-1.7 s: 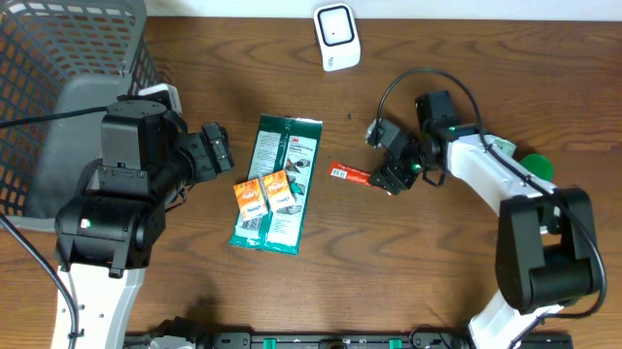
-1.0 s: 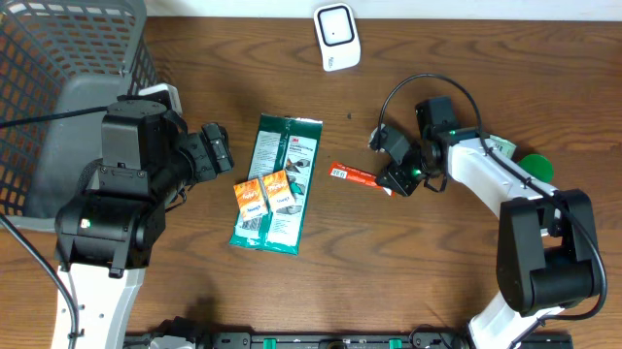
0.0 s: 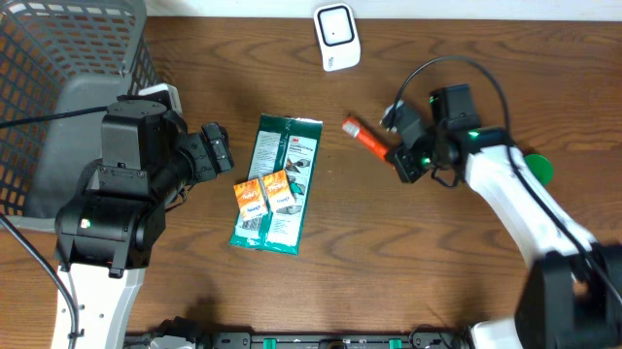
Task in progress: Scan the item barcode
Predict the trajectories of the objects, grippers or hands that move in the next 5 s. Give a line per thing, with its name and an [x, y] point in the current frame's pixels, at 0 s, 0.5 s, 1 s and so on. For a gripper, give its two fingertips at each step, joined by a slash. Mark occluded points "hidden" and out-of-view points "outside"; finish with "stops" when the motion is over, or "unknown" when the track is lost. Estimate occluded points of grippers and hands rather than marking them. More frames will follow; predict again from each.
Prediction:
red stick sachet: [371, 143] [375, 134] [374, 130] [375, 130] [389, 78] hidden hidden [364, 14] [354, 24] [343, 38] [338, 47]
robot's right gripper: [388, 153]/[388, 153] [391, 147]/[391, 147] [389, 147]/[389, 147] [389, 148]/[389, 148] [410, 98]/[410, 98] outside outside [367, 9]/[367, 9] [357, 43]/[357, 43] [347, 59]/[347, 59] [342, 68]/[342, 68]

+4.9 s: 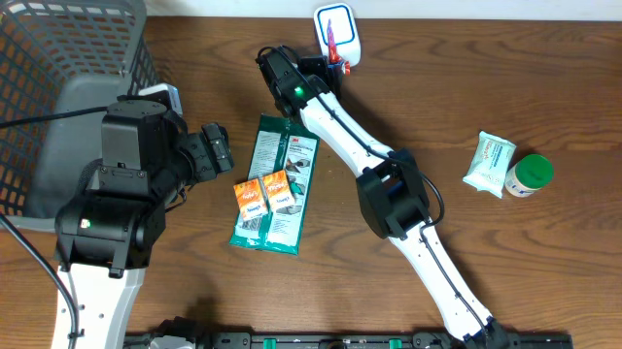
red stick sachet: [335, 48] [348, 41] [361, 33] [342, 49] [336, 55] [381, 48] [439, 60] [484, 144] [480, 163] [478, 164] hidden
robot's right gripper: [342, 67]/[342, 67] [345, 54]/[345, 54] [367, 44]/[367, 44] [346, 67]/[346, 67] [341, 74]/[341, 74] [364, 56]/[364, 56] [466, 86]/[466, 86] [485, 152]/[496, 154] [470, 154]/[510, 164] [452, 112]/[452, 112] [353, 116]/[385, 100]

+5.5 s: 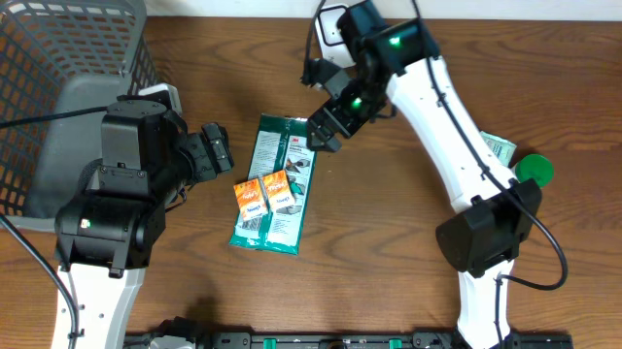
small orange packet: [278, 190] [278, 190] [278, 190] [278, 190] [278, 190] [277, 191] [274, 192] hidden hidden hidden [400, 161]
robot's right gripper: [309, 147]/[338, 120] [286, 179]/[304, 168] [272, 190]/[283, 183] [279, 183]/[292, 177] [285, 173]/[294, 171] [283, 189]/[286, 188] [278, 189]/[283, 188] [307, 178]/[307, 178] [406, 148]/[406, 148] [404, 161]/[404, 161] [389, 169]/[398, 165]

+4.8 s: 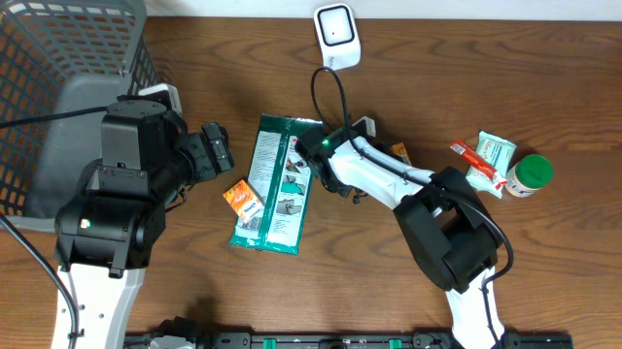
small orange packet: [243, 201] [243, 201] [243, 201] [243, 201] [243, 201] hidden hidden hidden hidden [259, 192] [265, 190]
green 3M package: [277, 184] [277, 184] [277, 184] [277, 184] [277, 184] [277, 184] [277, 184] [277, 184] [285, 181] [294, 177] [299, 174]
robot's right gripper: [395, 165]/[399, 163] [382, 172]/[399, 163] [284, 148]/[302, 141] [237, 184]/[249, 176] [240, 191]/[248, 184] [228, 215]/[237, 206] [232, 209]/[241, 199] [231, 217]/[240, 207] [234, 216]/[244, 204] [249, 208]/[257, 199] [257, 205]/[261, 200]

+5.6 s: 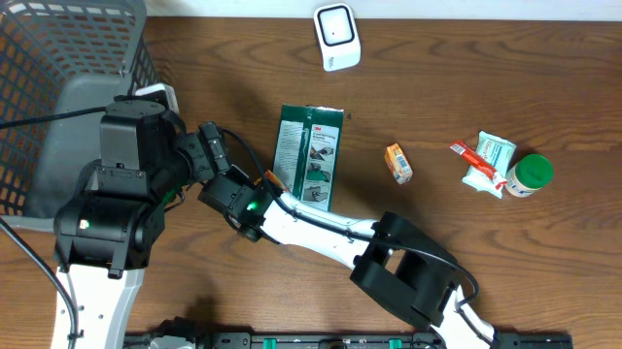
small orange packet: [272, 188] [275, 186] [275, 186] [275, 185] [275, 185] [280, 178] hidden hidden hidden [284, 174] [284, 174]
robot's right gripper: [260, 206]/[268, 197] [259, 204]/[265, 195] [259, 200]/[265, 190] [264, 200]/[270, 190] [267, 198]/[267, 198] [272, 187]/[272, 187] [278, 178]/[278, 178] [271, 181]/[284, 169] [278, 193]/[285, 182] [283, 187]/[283, 187] [297, 159]/[297, 159]

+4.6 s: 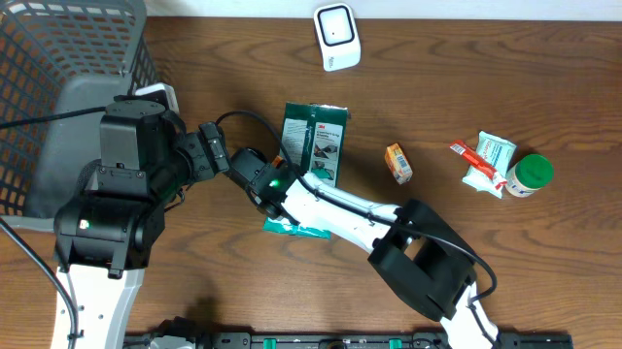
small orange packet: [284, 174] [284, 174] [284, 174] hidden [289, 174] hidden [354, 165] [356, 176] [359, 188] [366, 189] [367, 189]
robot's right gripper: [283, 186]/[283, 186] [305, 157]/[305, 157] [279, 168]/[300, 153] [276, 189]/[289, 173] [283, 186]/[289, 178] [285, 185]/[286, 184] [343, 167]/[344, 166] [354, 187]/[355, 187] [346, 193]/[365, 189] [341, 194]/[370, 188] [336, 188]/[373, 180]

